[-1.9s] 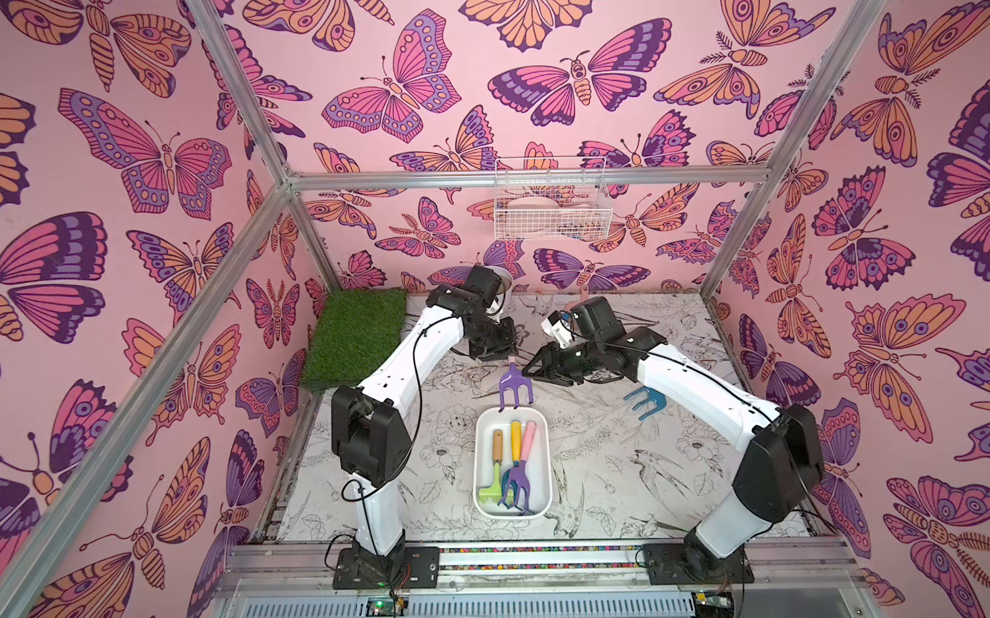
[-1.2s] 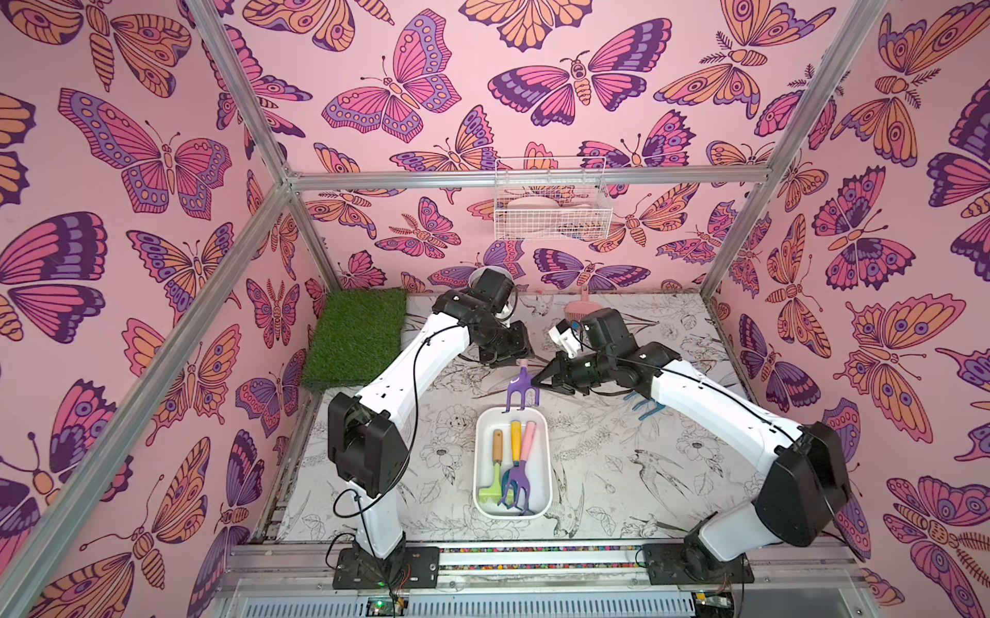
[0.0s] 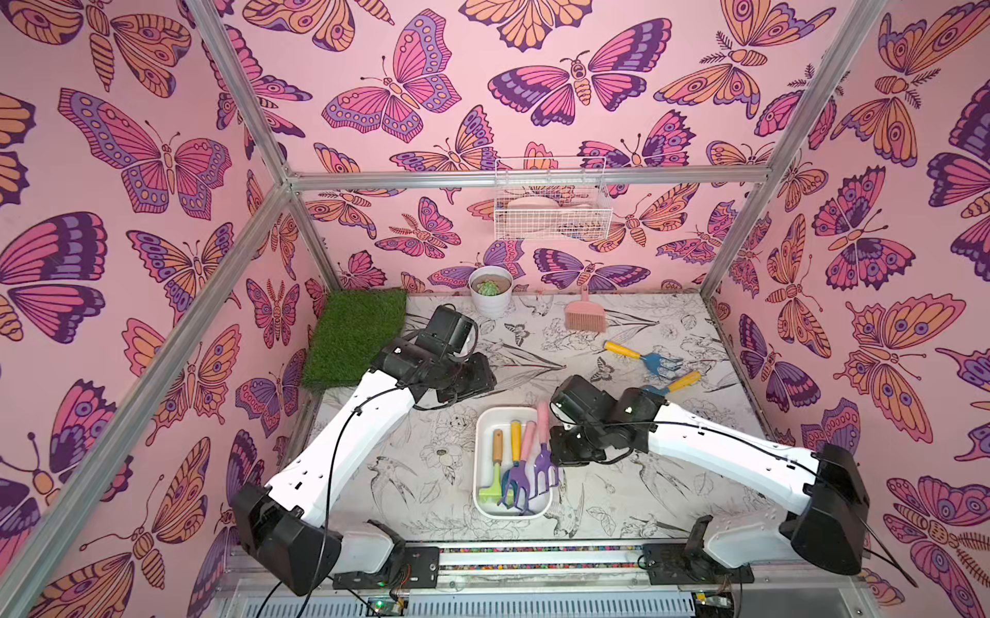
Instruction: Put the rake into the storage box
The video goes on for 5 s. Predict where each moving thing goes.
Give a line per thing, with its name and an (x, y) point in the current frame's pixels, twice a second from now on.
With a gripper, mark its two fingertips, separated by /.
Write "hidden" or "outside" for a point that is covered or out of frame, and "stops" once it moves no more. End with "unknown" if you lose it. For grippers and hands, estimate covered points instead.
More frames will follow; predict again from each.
right gripper: (548, 451)/(555, 462) (538, 457)/(550, 464) (528, 454)/(541, 461) (544, 430)/(555, 439) (552, 416)/(562, 426) (542, 427)/(553, 435) (532, 430)/(544, 438) (526, 429)/(540, 435) stops

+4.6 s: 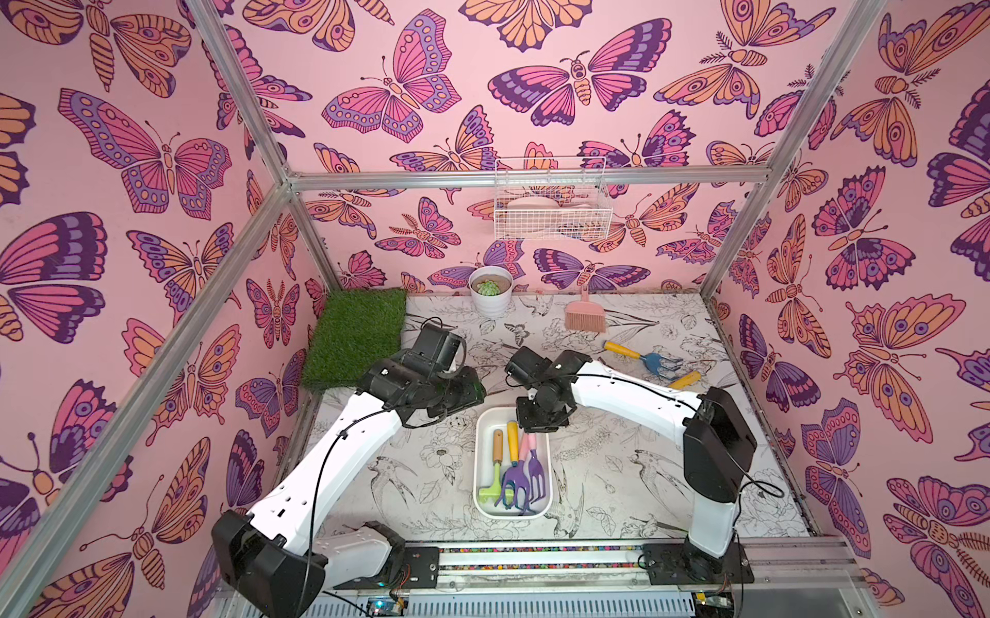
left gripper: (478, 403)/(486, 394) (480, 404)/(488, 395) (482, 405)/(490, 396) (484, 398)/(493, 389) (494, 387)/(503, 377) (510, 376)/(519, 367) (514, 364)/(523, 356) (502, 351)/(511, 344) stops
right gripper: (523, 428)/(538, 433) (525, 437)/(542, 442) (526, 442)/(543, 447) (553, 406)/(564, 416) (603, 377)/(613, 388) (648, 370)/(662, 380) (663, 374)/(681, 386) (667, 371)/(683, 381) stops

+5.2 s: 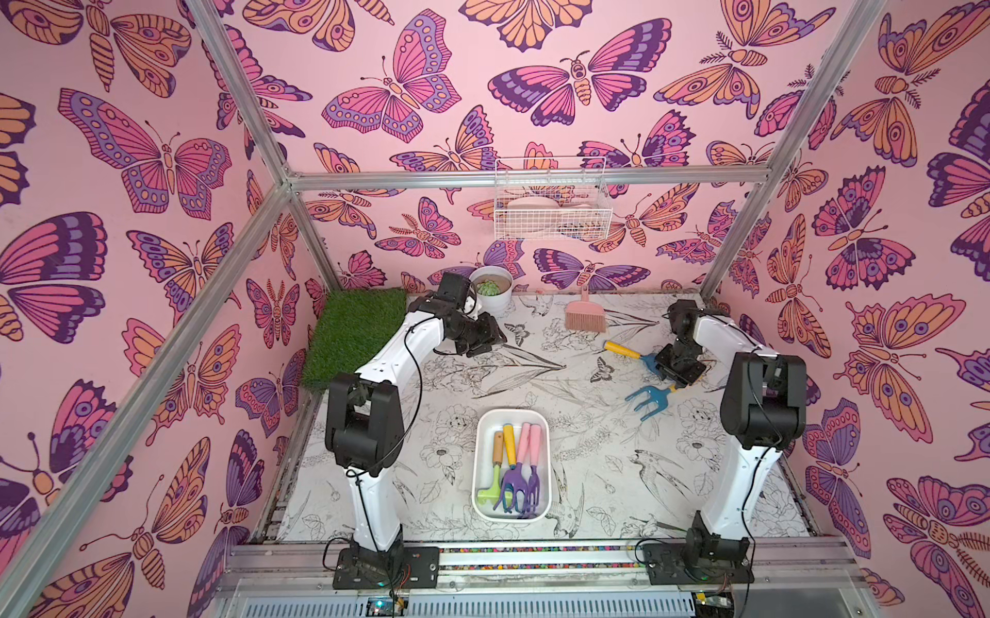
blue garden fork with yellow handle: (664, 392) (664, 392) (665, 398) (667, 410) (647, 413) (596, 413) (554, 428) (512, 442) (509, 460) (506, 468) (506, 468)
left gripper: (497, 349)/(506, 341) (497, 349)/(506, 341) (498, 351)/(507, 343) (504, 359)/(513, 351) (503, 376)/(512, 368) (488, 389)/(497, 379) (471, 401)/(480, 391) (455, 414)/(463, 403) stops
right gripper: (670, 379)/(684, 386) (669, 382)/(682, 391) (668, 389)/(681, 398) (669, 400)/(682, 409) (648, 402)/(661, 410) (593, 403)/(604, 409) (550, 415)/(562, 421) (507, 428)/(521, 434) (506, 445)/(520, 451) (506, 443)/(520, 451) (512, 405)/(523, 413)

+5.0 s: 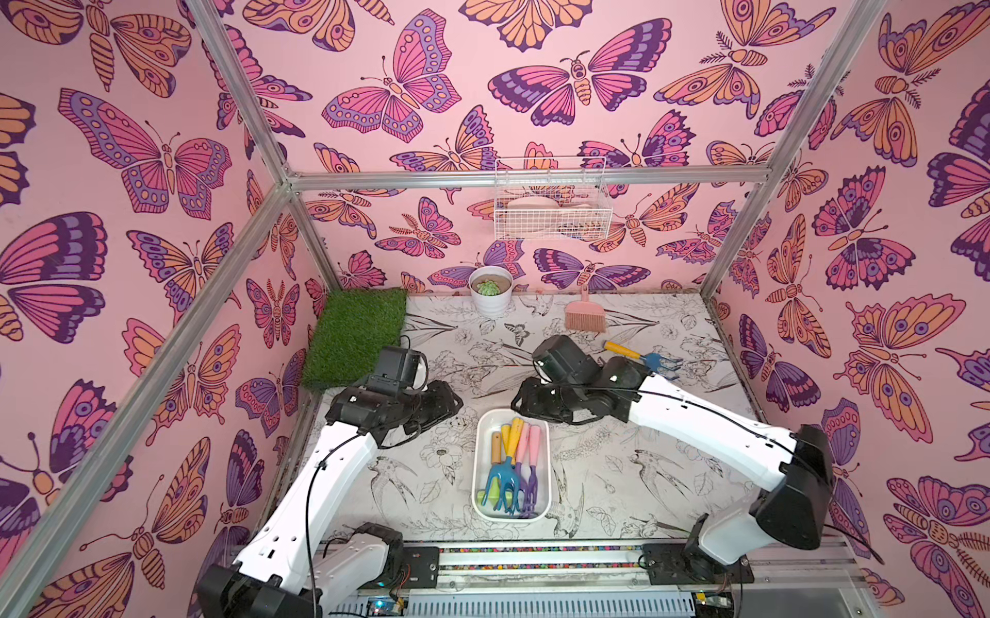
blue rake with yellow handle: (643, 358) hidden (643, 358) (643, 358) (643, 358) (643, 361) (639, 374) (633, 379) (621, 378) (583, 382) (541, 410)
left gripper: (455, 414)/(463, 403) (490, 419)/(500, 408) (518, 391)/(531, 380) (499, 371)/(510, 360) (489, 370)/(500, 359) (490, 365)/(501, 354) (489, 365)/(500, 354) (494, 372)/(506, 362) (498, 378)/(509, 367) (490, 381)/(500, 372) (472, 408)/(480, 396)
right gripper: (512, 405)/(523, 413) (574, 369)/(583, 379) (617, 354)/(628, 362) (622, 345)/(635, 348) (622, 345)/(635, 347) (618, 350)/(632, 349) (625, 365)/(637, 363) (626, 369)/(638, 370) (616, 367)/(629, 369) (577, 369)/(591, 374) (535, 396)/(549, 403)

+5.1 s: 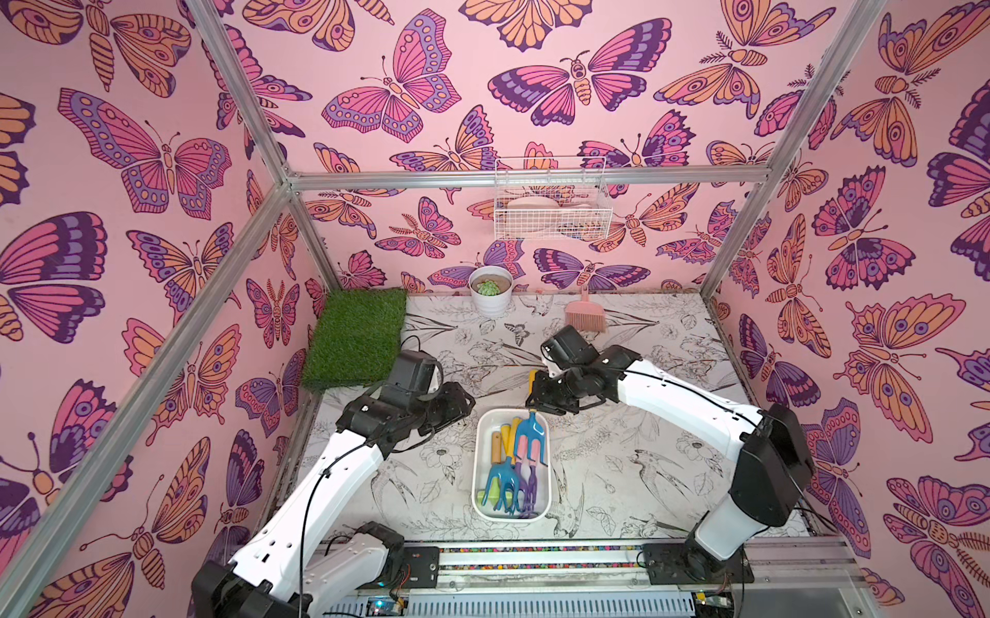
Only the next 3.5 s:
blue rake with yellow handle: (532, 417) (510, 444) (510, 467) stops
left gripper: (467, 414)/(475, 402) (461, 421)/(469, 409) (460, 413)/(462, 397) (444, 394)/(431, 364) (413, 407)/(412, 377) (364, 403)/(419, 390) (365, 397)/(418, 384) (365, 393)/(418, 380)
right gripper: (526, 403)/(540, 409) (504, 421)/(520, 428) (500, 417)/(522, 421) (545, 365)/(552, 389) (633, 353)/(630, 384) (668, 392)/(664, 416) (653, 385)/(651, 408) (651, 376)/(649, 401)

